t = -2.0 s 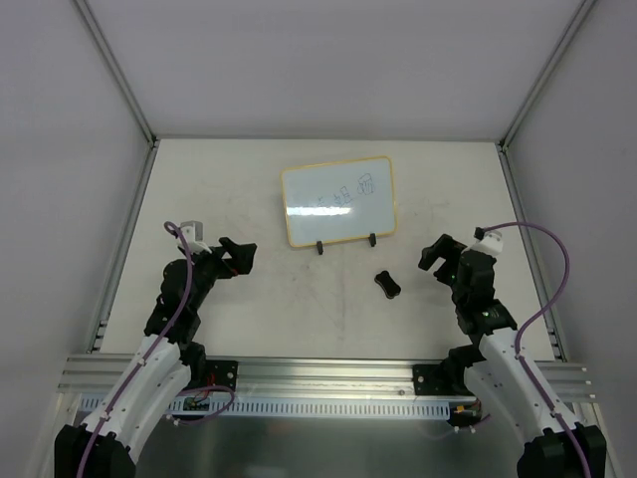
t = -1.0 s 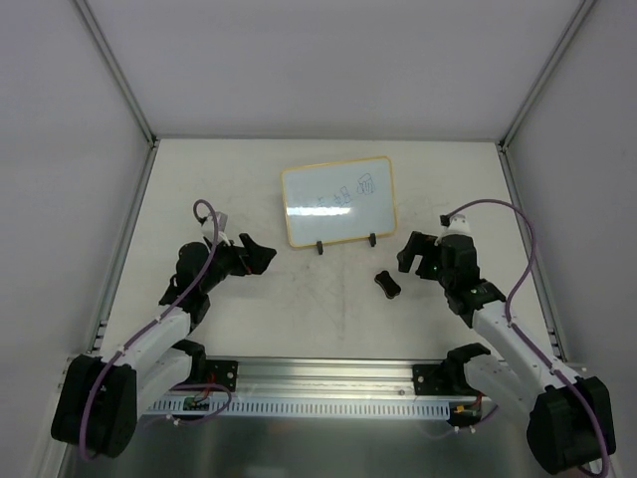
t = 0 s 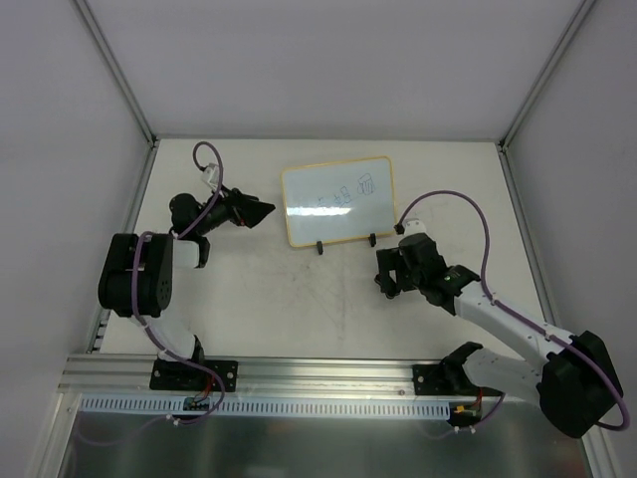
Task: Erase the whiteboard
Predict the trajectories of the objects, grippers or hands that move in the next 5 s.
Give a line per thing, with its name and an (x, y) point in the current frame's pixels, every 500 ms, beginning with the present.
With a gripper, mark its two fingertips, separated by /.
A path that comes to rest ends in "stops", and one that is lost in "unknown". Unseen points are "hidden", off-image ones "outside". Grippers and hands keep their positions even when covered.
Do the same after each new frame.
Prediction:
black bone-shaped eraser: (387, 285) (387, 285) (387, 285) (382, 284) (380, 281) (378, 277) (375, 267) (360, 233) (342, 208) (320, 193) (315, 195)
robot's left gripper: (260, 198)/(274, 205) (267, 199)/(276, 202) (272, 194)/(282, 198) (283, 204)/(292, 207) (286, 200)/(293, 204) (293, 201)/(297, 204) (299, 201)/(300, 202) stops
robot's right gripper: (381, 278)/(413, 272) (377, 286)/(404, 279) (373, 286)/(399, 278) (374, 289)/(392, 285) (376, 286)/(385, 284) (376, 280)/(384, 278) (376, 276)/(385, 275) (361, 235)/(369, 233) (340, 212)/(348, 210) (319, 193)/(328, 190) (315, 195)/(323, 191)

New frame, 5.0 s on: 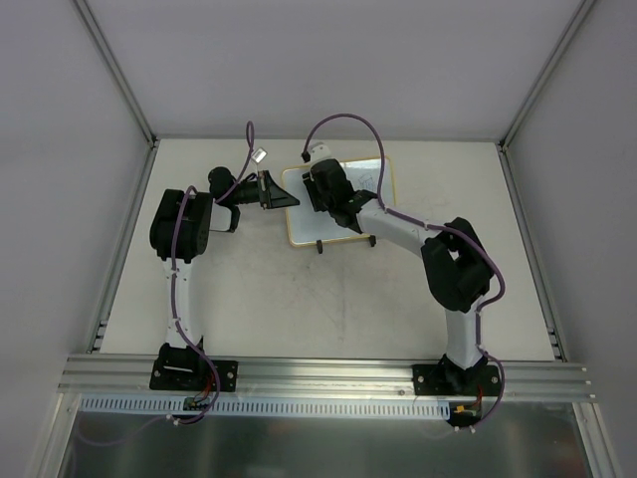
black bone-shaped eraser: (315, 195) (321, 211) (320, 212) (315, 183) (320, 199) (325, 221) (316, 211) (312, 200) (324, 219) (332, 223) (357, 205)
robot's right gripper: (315, 195)/(323, 191) (321, 212)/(329, 209) (321, 216)/(329, 213) (317, 185)/(325, 182) (322, 205)/(330, 203) (329, 230)/(337, 228) (320, 218)/(328, 215) (314, 203)/(322, 201) (329, 232)/(337, 229) (333, 226)/(341, 224) (357, 208)/(365, 207)

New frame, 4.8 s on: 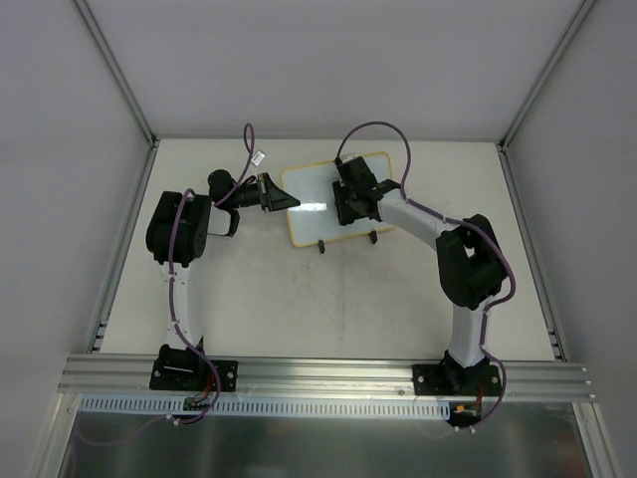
black bone-shaped eraser: (342, 210) (379, 198) (368, 197) (348, 202) (331, 206) (378, 193) (379, 192) (335, 200) (318, 205) (346, 188) (368, 181)
robot's right gripper: (341, 214)/(349, 213) (376, 203)/(384, 203) (372, 203)/(381, 203) (329, 211)/(337, 209) (327, 211)/(335, 210) (374, 198)/(382, 199) (374, 197)/(382, 197) (332, 203)/(340, 201) (313, 213)/(321, 210) (339, 193)/(347, 192) (377, 184)/(385, 184)

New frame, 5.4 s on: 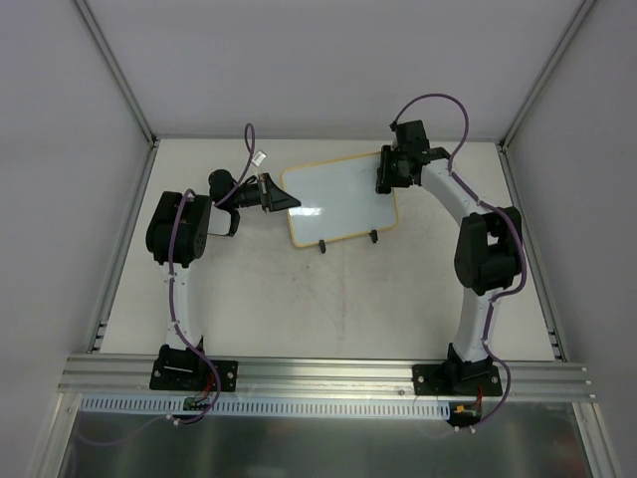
black bone-shaped eraser: (383, 178) (357, 184) (327, 192) (333, 198) (372, 202) (404, 199) (414, 189) (411, 190) (405, 215) (400, 239) (389, 265)
robot's left gripper: (301, 203)/(301, 203) (301, 203)/(301, 203) (301, 203)/(301, 203) (301, 203)/(301, 203) (302, 203)/(302, 203) (303, 203)/(303, 203) (303, 203)/(303, 203) (302, 208)/(302, 209) (290, 211)/(291, 209) (278, 214)/(280, 210) (267, 221)/(272, 220)
robot's right gripper: (379, 182)/(388, 183) (362, 175)/(370, 175) (313, 200)/(321, 197) (320, 201)/(328, 200) (369, 207)/(377, 207) (401, 207)/(409, 208) (411, 188)/(420, 190) (406, 191)/(415, 193) (404, 211)/(412, 213) (394, 235)/(402, 236) (381, 271)/(389, 271)

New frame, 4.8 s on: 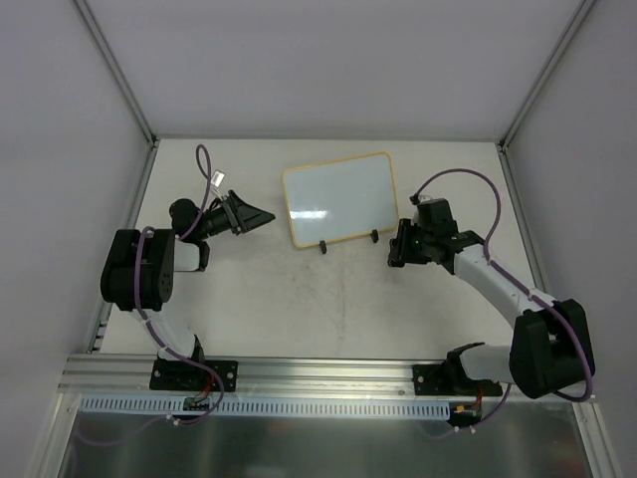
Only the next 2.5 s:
black bone-shaped eraser: (396, 253) (380, 279) (376, 289) stops
robot's left gripper: (271, 218)/(274, 216) (252, 214)/(263, 214) (240, 233)/(256, 228) (237, 233)/(255, 228) (240, 237)/(259, 233) (241, 251)/(263, 250)
robot's right gripper: (390, 255)/(398, 256) (375, 283)/(384, 282) (369, 291)/(385, 289) (369, 285)/(388, 281) (390, 251)/(422, 247) (400, 267)/(433, 264)

